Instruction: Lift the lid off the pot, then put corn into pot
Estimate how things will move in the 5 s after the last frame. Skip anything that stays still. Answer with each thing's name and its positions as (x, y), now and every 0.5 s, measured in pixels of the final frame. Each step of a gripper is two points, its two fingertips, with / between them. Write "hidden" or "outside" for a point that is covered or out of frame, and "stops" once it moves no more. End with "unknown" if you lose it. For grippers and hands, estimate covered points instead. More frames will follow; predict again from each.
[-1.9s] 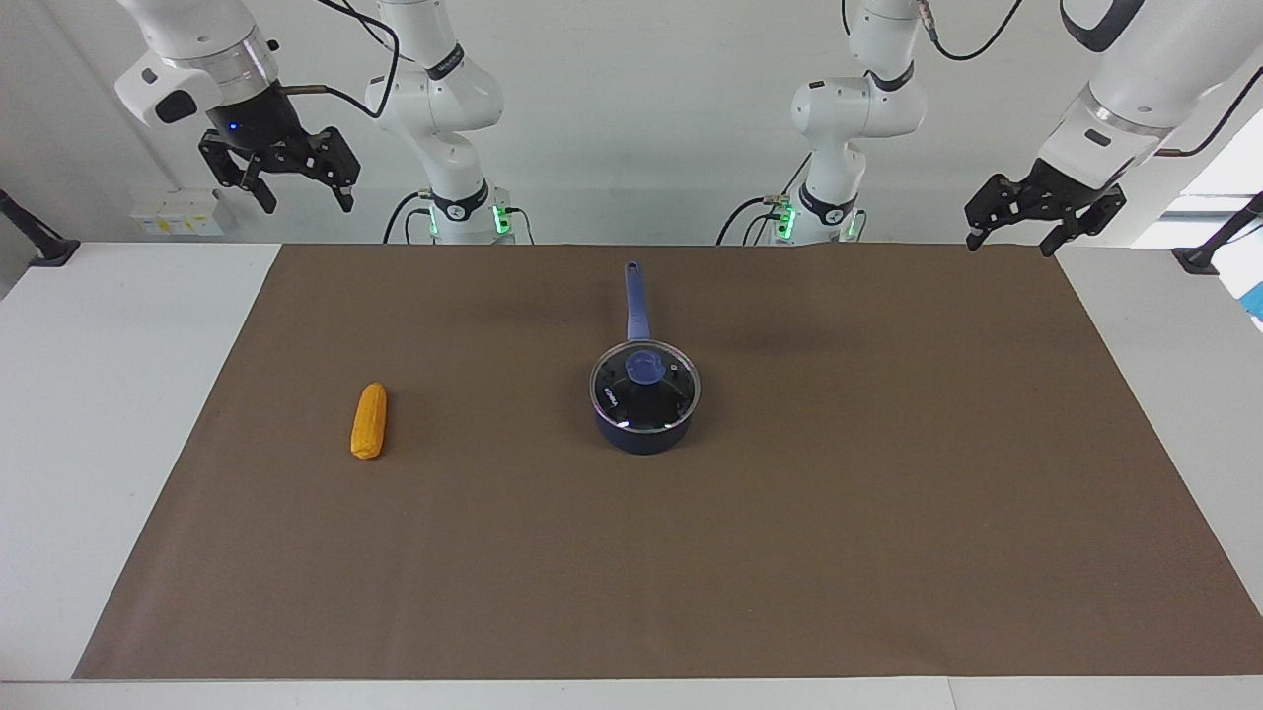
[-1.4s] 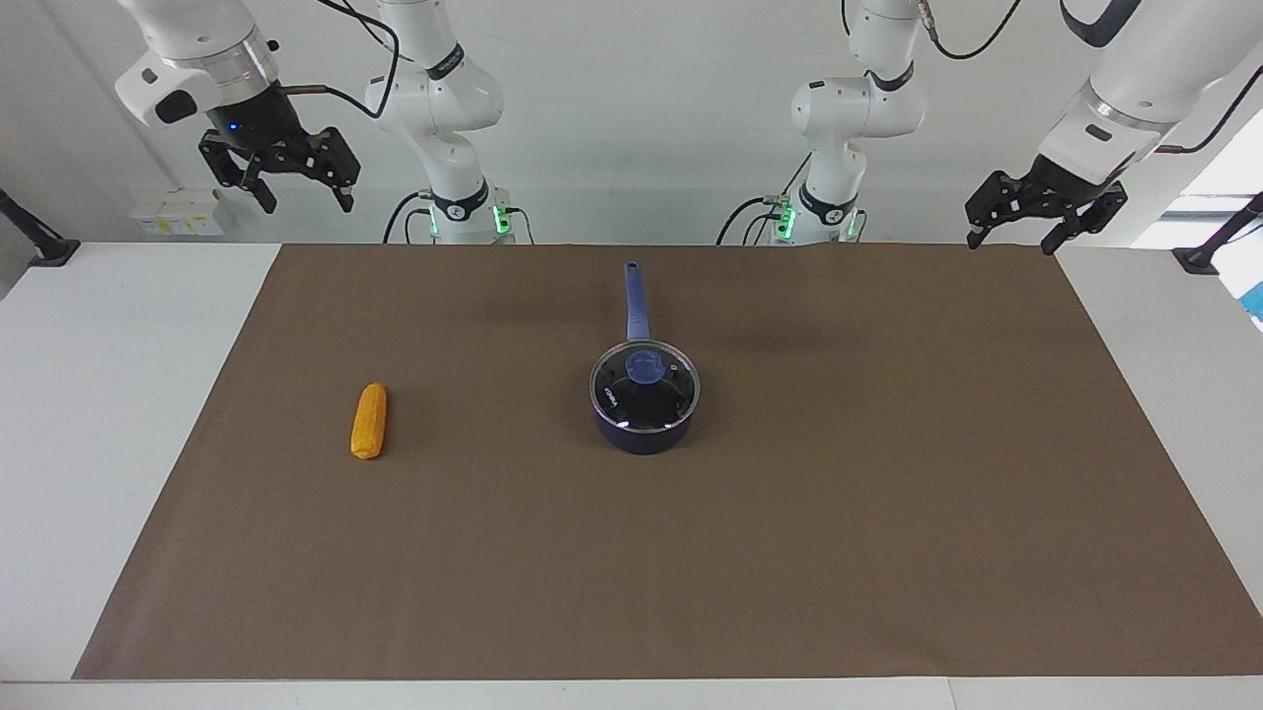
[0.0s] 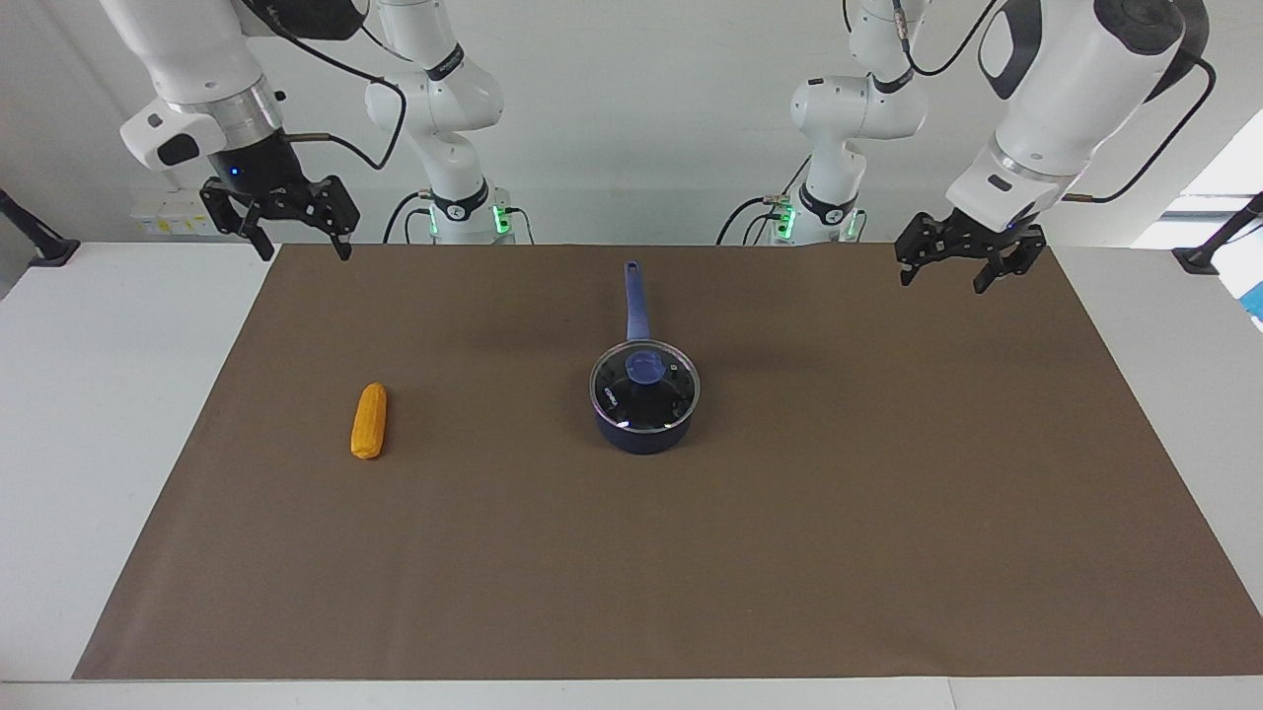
yellow corn cob: (369, 420) (369, 420) (369, 420) (369, 420) (369, 420) (368, 423) (352, 410) (329, 388) (382, 378) (506, 379) (600, 390)
glass lid with blue knob: (645, 385) (645, 385) (645, 385) (645, 385) (645, 385) (645, 385) (676, 386) (724, 388) (790, 389) (870, 393) (925, 399)
robot's left gripper: (881, 290)/(948, 296) (795, 313)/(859, 316) (699, 343)/(759, 343) (637, 358)/(694, 354) (623, 381)/(679, 374) (631, 382)/(666, 377) (640, 378)/(676, 372) (698, 377)/(735, 369) (781, 384)/(818, 378) (865, 388)/(902, 384) (927, 396)/(963, 395)
robot's right gripper: (276, 291)/(347, 291) (307, 438)/(371, 439) (331, 462)/(391, 463) (338, 446)/(394, 447) (338, 441)/(393, 440) (337, 439)/(380, 436) (346, 441)/(369, 440) (312, 412)/(339, 410) (359, 388)/(387, 386) (498, 386)/(524, 387) (605, 411)/(629, 413)

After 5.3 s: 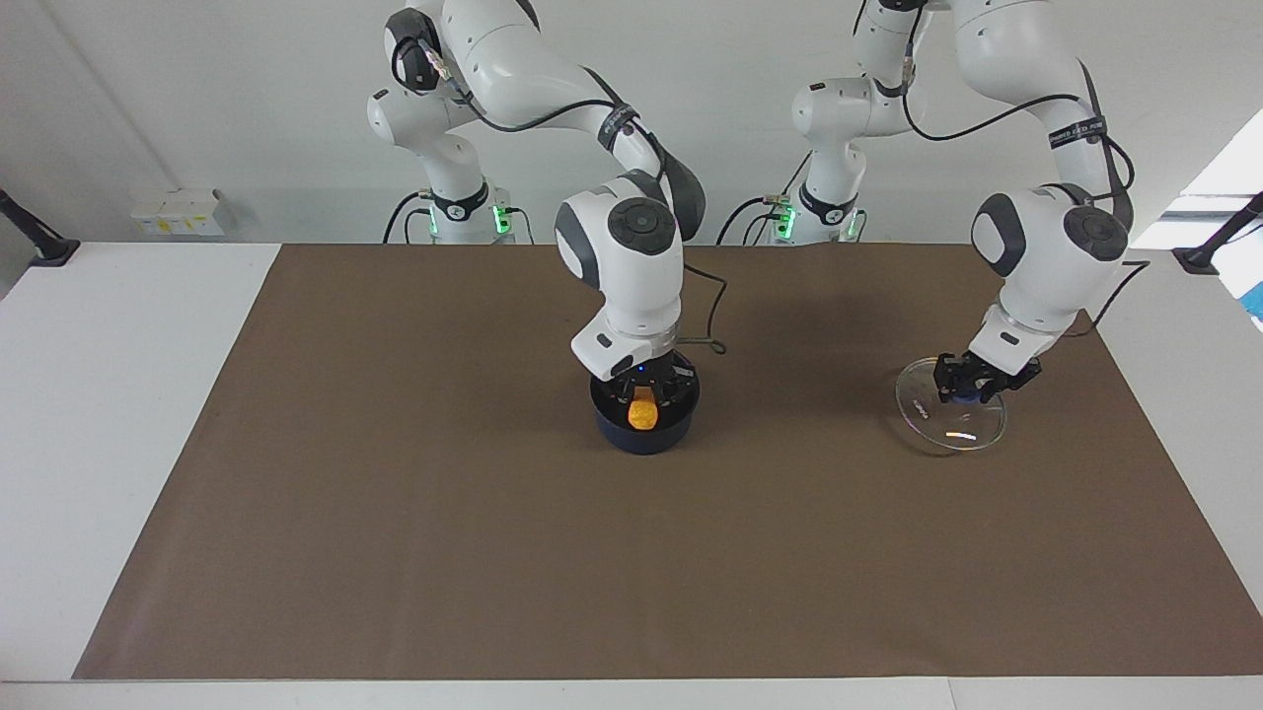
robot's left gripper: (947, 401)/(982, 401) (943, 406)/(983, 407) (946, 409)/(1003, 410) (933, 381)/(994, 381) (951, 318)/(1017, 319) (959, 289)/(1028, 295) (958, 290)/(1028, 295) (960, 290)/(1029, 293) (974, 270)/(1043, 272) stops
robot's right gripper: (630, 409)/(654, 412) (622, 398)/(646, 400) (628, 400)/(651, 402) (627, 396)/(658, 399) (603, 393)/(659, 399) (470, 356)/(534, 360) (349, 298)/(414, 301) (287, 228)/(356, 235) (264, 204)/(333, 211) (238, 201)/(308, 206) (233, 209)/(304, 214)

